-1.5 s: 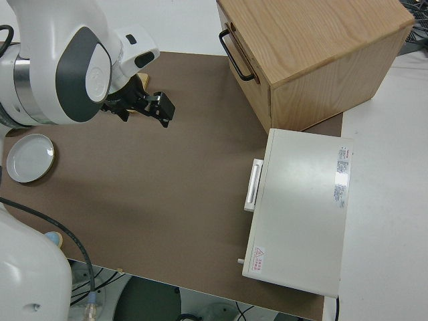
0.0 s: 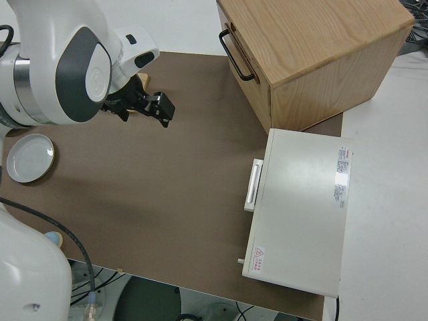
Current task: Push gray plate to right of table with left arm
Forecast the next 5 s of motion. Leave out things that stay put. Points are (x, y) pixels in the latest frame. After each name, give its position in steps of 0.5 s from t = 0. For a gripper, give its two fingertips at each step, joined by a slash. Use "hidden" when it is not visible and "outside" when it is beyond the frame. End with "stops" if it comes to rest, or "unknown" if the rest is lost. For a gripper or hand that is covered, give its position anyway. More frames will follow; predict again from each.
gray plate: (30, 158) (30, 158) (30, 158) (30, 158) (30, 158) (30, 158) (29, 164) (34, 166) (41, 167) (50, 169) (70, 175)
left gripper: outside outside outside (13, 156)/(0, 167) (14, 162)/(1, 170) (16, 168)/(3, 174) (13, 167)/(10, 170) (17, 168)/(16, 171) (24, 170)/(22, 172) (33, 173)/(31, 175) (51, 180)/(50, 183)

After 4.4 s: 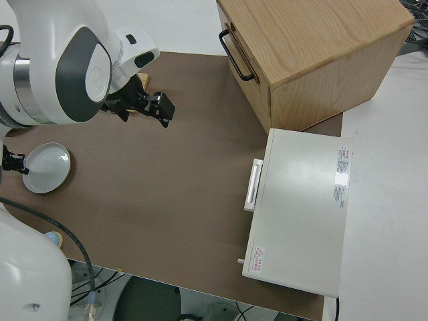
gray plate: (46, 168) (66, 174) (85, 179) (102, 184) (114, 187) (128, 189) (141, 191) stops
left gripper: (29, 171)/(27, 174) (48, 179)/(46, 181) (66, 186)/(65, 189) (83, 192)/(81, 195) (94, 195)/(93, 198) (108, 198)/(107, 201) (118, 200)/(116, 203) (109, 191)/(98, 198) (100, 183)/(81, 194) (84, 165)/(60, 179) (57, 130)/(32, 143)

